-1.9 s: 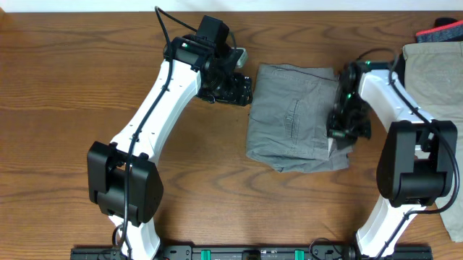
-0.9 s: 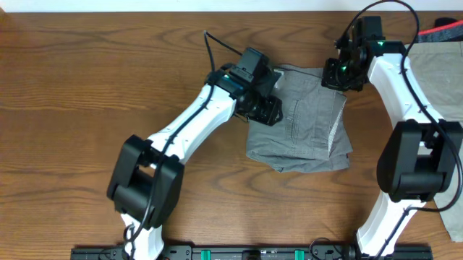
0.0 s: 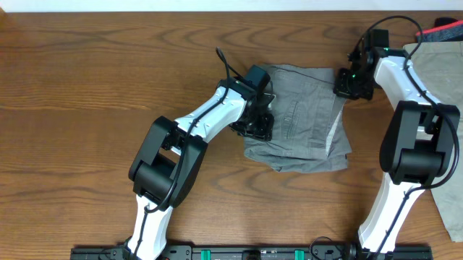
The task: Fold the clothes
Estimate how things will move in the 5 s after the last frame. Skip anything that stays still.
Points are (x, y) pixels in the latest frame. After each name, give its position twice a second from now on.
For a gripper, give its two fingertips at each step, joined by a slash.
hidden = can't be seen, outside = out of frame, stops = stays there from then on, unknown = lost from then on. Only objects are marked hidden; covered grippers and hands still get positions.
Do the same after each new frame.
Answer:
folded gray shorts: (297, 118) (291, 121) (291, 121) (292, 121) (292, 122) (292, 123) (292, 124) (300, 124) (309, 124) stops
robot's left gripper: (260, 135)/(272, 138) (256, 122)/(269, 126) (257, 122)/(270, 126) (256, 133)/(268, 137) (254, 133)/(267, 137) (255, 132)/(267, 136) (254, 132)/(267, 136) (243, 126)/(256, 129) (249, 120)/(262, 123) stops
robot's right gripper: (340, 94)/(340, 94) (347, 70)/(347, 70) (313, 95)/(313, 95) (325, 105)/(325, 105) (348, 99)/(348, 99) (306, 124)/(306, 124) (303, 161)/(303, 161) (331, 156)/(331, 156) (337, 93)/(350, 97) (339, 91)/(339, 91) (350, 88)/(357, 89)

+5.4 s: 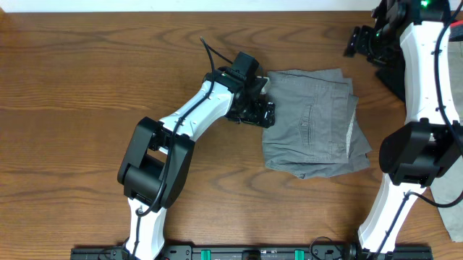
folded gray shorts: (313, 123) (313, 123) (315, 123) (279, 97) (243, 71) (173, 62) (132, 59) (137, 50) (143, 49) (141, 55) (132, 62)
robot's left gripper: (253, 116)/(276, 122) (259, 118)/(281, 122) (274, 123)/(281, 124) (275, 110)/(275, 110) (213, 70)/(214, 70) (125, 70)/(126, 70) (93, 85)/(93, 84) (124, 69)/(124, 68) (131, 73)/(131, 73) (127, 84)/(126, 82) (120, 88)/(120, 88)
robot's right gripper: (345, 54)/(371, 63) (335, 54)/(360, 63) (335, 54)/(359, 62) (335, 57)/(359, 65) (336, 60)/(361, 68) (336, 61)/(361, 69) (335, 60)/(360, 68) (331, 60)/(355, 67) (330, 60)/(355, 67) (330, 60)/(355, 66) (324, 61)/(349, 67)

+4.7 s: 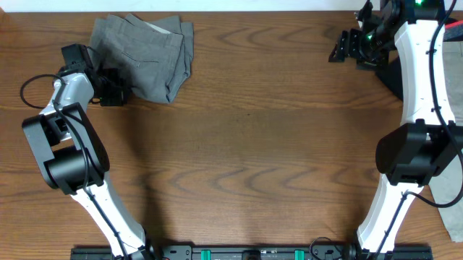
folded gray shorts: (141, 57) (126, 66) (109, 79) (92, 85) (93, 84) (100, 82) (96, 81) stops
robot's left gripper: (128, 86)/(127, 86) (106, 94)/(105, 94) (86, 109)/(85, 108) (68, 118)/(68, 117) (95, 114)/(95, 113) (95, 115)/(94, 112) (88, 120)/(86, 104) (76, 115)/(76, 94) (91, 66)/(92, 66) (154, 68)/(155, 67) (155, 74)/(155, 74)
robot's right gripper: (330, 60)/(355, 67) (324, 61)/(350, 66) (325, 61)/(350, 66) (325, 61)/(350, 66) (324, 59)/(350, 65) (324, 59)/(350, 65) (324, 60)/(350, 66) (324, 60)/(350, 66) (324, 59)/(350, 64) (319, 62)/(345, 66) (319, 62)/(345, 66)

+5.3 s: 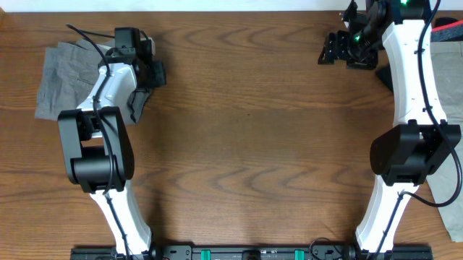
folded gray shorts: (94, 81) (93, 81) (93, 81) (93, 81) (85, 80) (78, 80) (74, 81) stops
robot's left gripper: (156, 76)/(156, 76) (151, 80)/(151, 80) (139, 81)/(139, 81) (136, 80)/(137, 80) (127, 80)/(128, 80) (121, 81)/(127, 80) (109, 78)/(129, 72) (98, 63)/(114, 58) (104, 87)/(111, 83) (107, 88)/(114, 85) (119, 92)/(120, 92)

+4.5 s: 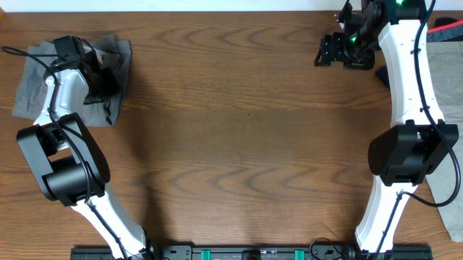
robot's left gripper: (107, 88)/(114, 85) (119, 92)/(120, 92) (120, 91)/(138, 84) (90, 72)/(111, 64) (90, 87)/(98, 82) (101, 95)/(108, 91) (112, 92)/(119, 88) (94, 73)/(107, 67) (83, 77)/(114, 63) (102, 76)/(145, 78) (111, 117)/(156, 121)
robot's right gripper: (316, 63)/(342, 67) (316, 64)/(342, 67) (316, 64)/(342, 67) (316, 63)/(342, 67) (313, 64)/(339, 67) (309, 66)/(335, 68) (309, 66)/(335, 68) (310, 63)/(334, 66) (318, 56)/(342, 58) (351, 79)/(382, 78) (364, 116)/(396, 116)

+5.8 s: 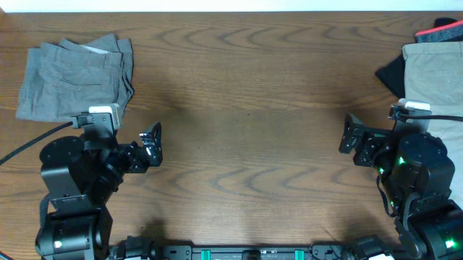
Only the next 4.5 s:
robot's left gripper: (118, 123)/(159, 126) (118, 123)/(159, 126) (118, 123)/(159, 126) (118, 123)/(159, 126) (118, 123)/(159, 126) (118, 123)/(159, 126) (118, 123)/(159, 126) (118, 123)/(159, 126) (118, 123)/(159, 126) (123, 132)/(162, 132)
robot's right gripper: (348, 114)/(394, 120) (348, 114)/(394, 120) (347, 124)/(394, 130) (350, 135)/(396, 141) (342, 140)/(380, 146) (337, 142)/(373, 145) (342, 143)/(379, 145) (346, 142)/(383, 146) stops

